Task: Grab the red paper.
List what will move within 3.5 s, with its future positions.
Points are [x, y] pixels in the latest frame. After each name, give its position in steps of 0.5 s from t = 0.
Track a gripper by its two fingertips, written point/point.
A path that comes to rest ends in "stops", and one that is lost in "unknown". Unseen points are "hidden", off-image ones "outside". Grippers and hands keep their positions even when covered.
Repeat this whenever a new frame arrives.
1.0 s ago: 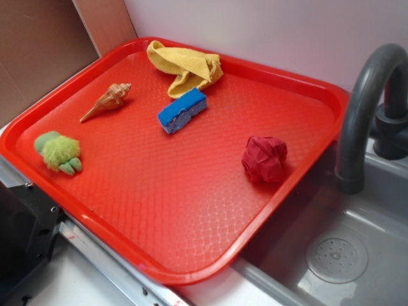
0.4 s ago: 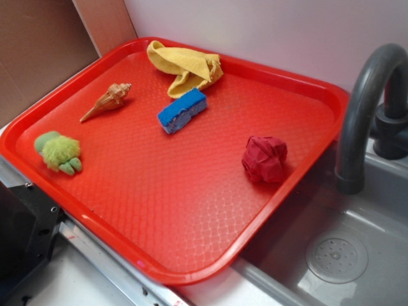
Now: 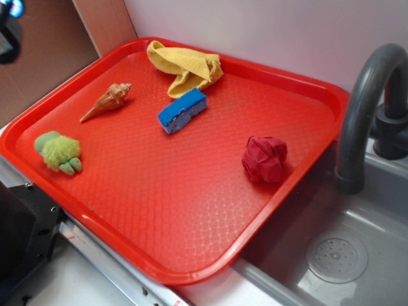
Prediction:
crumpled red paper ball: [265, 159] [265, 159] [266, 159] [268, 160] [271, 160] [264, 152] [218, 112] [172, 71]
robot's right gripper: [21, 11]/[25, 40] [122, 30]/[117, 66] [214, 61]/[199, 99] [259, 101]/[232, 137] [282, 140]/[253, 174] [287, 159]/[260, 187] [276, 155]/[257, 179] [196, 83]/[194, 103]

